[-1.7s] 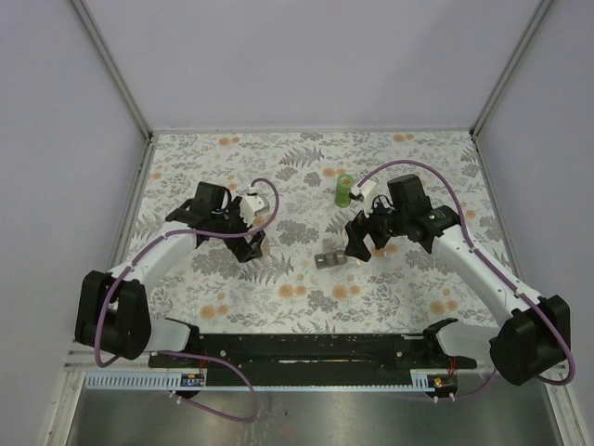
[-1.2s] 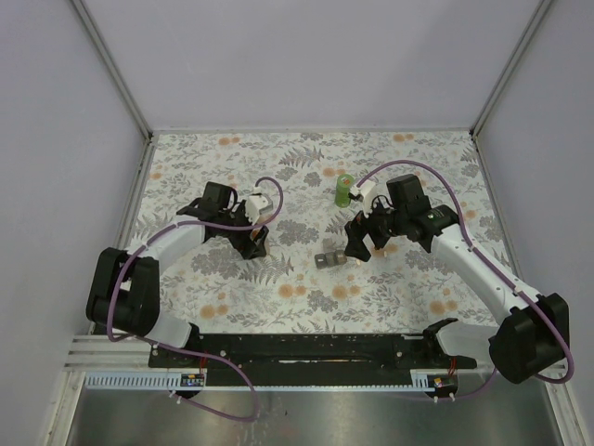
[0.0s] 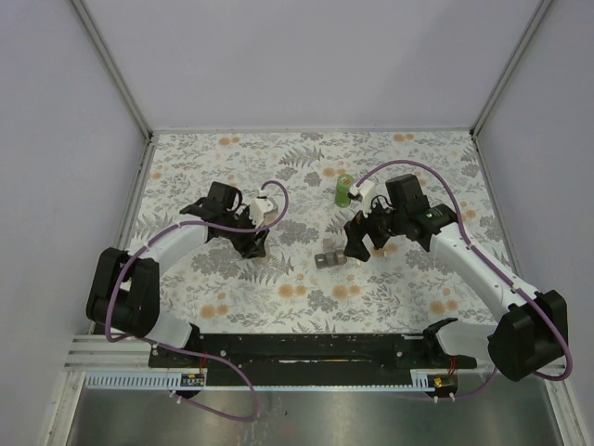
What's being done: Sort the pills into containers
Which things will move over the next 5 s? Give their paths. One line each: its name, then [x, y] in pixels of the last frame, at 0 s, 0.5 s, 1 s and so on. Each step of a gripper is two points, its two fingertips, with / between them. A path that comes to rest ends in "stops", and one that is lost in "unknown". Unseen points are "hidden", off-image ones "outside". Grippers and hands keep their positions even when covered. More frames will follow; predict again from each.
clear pill bottle: [261, 250] [288, 213] [314, 202] [320, 205] [320, 204] [319, 207] [319, 208] [320, 210] [321, 212] [321, 216] [321, 220]
robot's left gripper: [258, 242]/[265, 254] [282, 206]/[288, 222] [312, 199]/[317, 215] [319, 203]/[323, 217] [321, 200]/[325, 214] [315, 200]/[320, 214] [318, 200]/[322, 213] [319, 203]/[323, 216] [316, 199]/[323, 223] [295, 182]/[302, 213] [308, 195]/[301, 230]
robot's right gripper: [345, 253]/[361, 231] [324, 240]/[336, 216] [314, 227]/[326, 200] [313, 227]/[323, 201] [314, 226]/[321, 203] [315, 230]/[323, 205] [316, 228]/[321, 209] [316, 231]/[321, 213] [317, 233]/[321, 215] [320, 237]/[324, 218] [321, 243]/[324, 224]

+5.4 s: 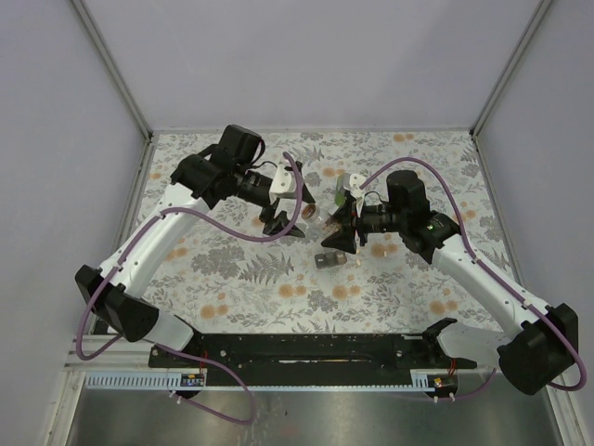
robot's left gripper: [315, 204]/[307, 235] [318, 208]/[312, 227] [318, 209]/[314, 224] [317, 202]/[320, 215] [323, 196]/[331, 205] [316, 193]/[336, 214] [311, 188]/[312, 227] [319, 213]/[302, 249] [326, 215]/[308, 246] [325, 220]/[316, 236] [327, 212]/[315, 236]
robot's right gripper: [321, 243]/[324, 225] [321, 244]/[324, 226] [321, 244]/[324, 225] [324, 235]/[329, 216] [328, 229]/[336, 211] [328, 226]/[337, 209] [326, 239]/[331, 221] [325, 248]/[328, 230] stops

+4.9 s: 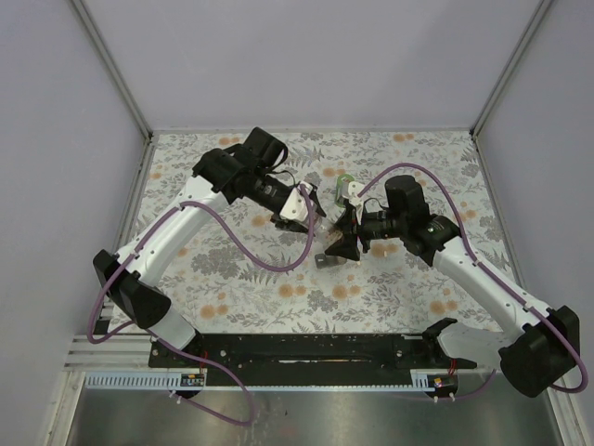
clear pill bottle: [326, 228] [326, 228] [326, 225] [329, 219] [332, 212] [334, 210] [334, 209] [331, 212] [328, 217] [328, 222] [328, 226]
robot's left gripper: [326, 217]/[317, 235] [323, 209]/[313, 231] [321, 214]/[315, 230] [322, 205]/[322, 220] [328, 200]/[334, 211] [327, 199]/[337, 207] [324, 197]/[344, 212] [316, 186]/[330, 217] [318, 195]/[306, 234] [326, 205]/[309, 240] [329, 206]/[316, 234]
robot's right gripper: [325, 251]/[328, 233] [325, 250]/[328, 231] [325, 249]/[328, 230] [327, 240]/[333, 222] [330, 233]/[338, 215] [331, 231]/[339, 213] [331, 228]/[339, 210] [329, 230]/[337, 212] [327, 244]/[331, 225] [327, 249]/[330, 230] [327, 249]/[330, 230]

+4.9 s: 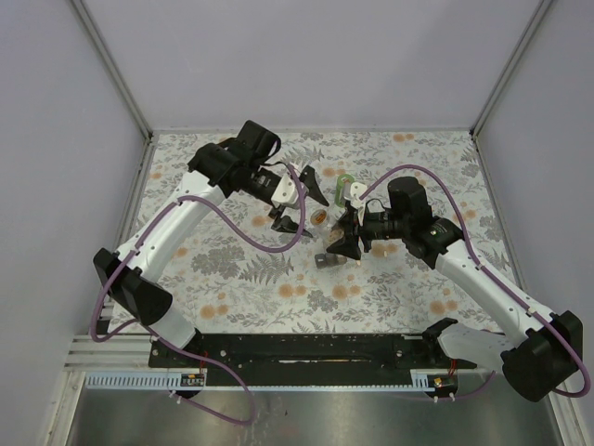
clear pill bottle: [328, 226] [328, 226] [328, 226] [328, 225] [332, 217] [336, 210] [336, 207] [337, 206] [336, 207] stops
robot's left gripper: [329, 206]/[315, 236] [331, 207]/[320, 231] [331, 210]/[321, 232] [329, 213]/[322, 229] [329, 202]/[330, 217] [332, 193]/[338, 204] [329, 190]/[339, 198] [328, 188]/[339, 195] [328, 188]/[338, 197] [324, 188]/[341, 204] [315, 188]/[332, 216]
robot's right gripper: [327, 249]/[330, 230] [327, 249]/[330, 230] [327, 249]/[330, 230] [327, 249]/[330, 230] [329, 240]/[335, 222] [332, 231]/[340, 213] [333, 226]/[342, 209] [333, 224]/[343, 207] [332, 225]/[341, 208] stops

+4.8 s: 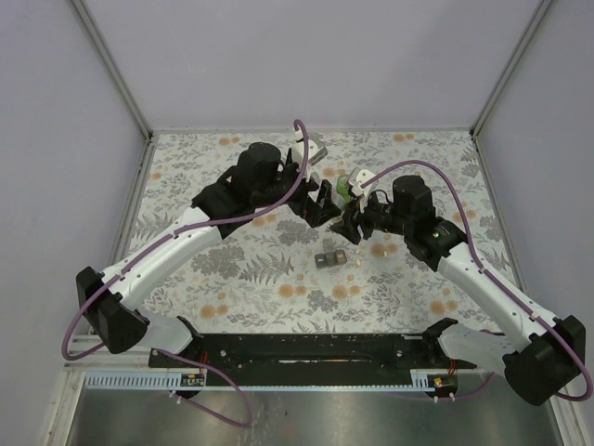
clear pill bottle: [334, 208] [331, 216] [329, 223] [328, 227] [328, 227] [328, 226] [329, 225] [332, 219] [334, 212] stops
robot's left gripper: [320, 188]/[341, 211] [307, 188]/[306, 228] [323, 206]/[306, 242] [331, 204]/[312, 238] [330, 209]/[316, 234] [331, 215]/[321, 233] [330, 216]/[322, 232] [333, 207]/[332, 222] [332, 196]/[338, 208] [329, 194]/[339, 201] [324, 193]/[345, 206]
robot's right gripper: [331, 227]/[340, 209] [327, 241]/[333, 222] [326, 250]/[329, 231] [326, 250]/[329, 231] [326, 250]/[329, 231] [326, 250]/[329, 231] [327, 249]/[330, 230] [330, 241]/[336, 222] [332, 232]/[339, 214] [333, 229]/[342, 211] [333, 228]/[342, 210]

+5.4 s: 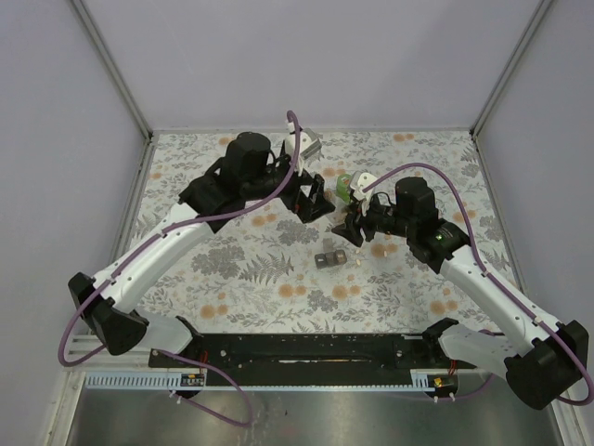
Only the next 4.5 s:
clear pill bottle: [334, 210] [330, 216] [329, 223] [329, 224] [329, 224] [332, 220] [334, 213] stops
robot's left gripper: [314, 182]/[334, 206] [313, 194]/[308, 233] [325, 201]/[310, 237] [331, 206]/[316, 236] [329, 213]/[323, 225] [333, 207]/[329, 221] [332, 196]/[335, 208] [328, 190]/[335, 198] [328, 194]/[337, 198] [321, 192]/[344, 201]
robot's right gripper: [332, 229]/[341, 211] [329, 238]/[335, 219] [328, 246]/[332, 227] [328, 247]/[332, 228] [328, 248]/[332, 229] [331, 244]/[336, 225] [333, 235]/[340, 216] [334, 229]/[343, 211] stops

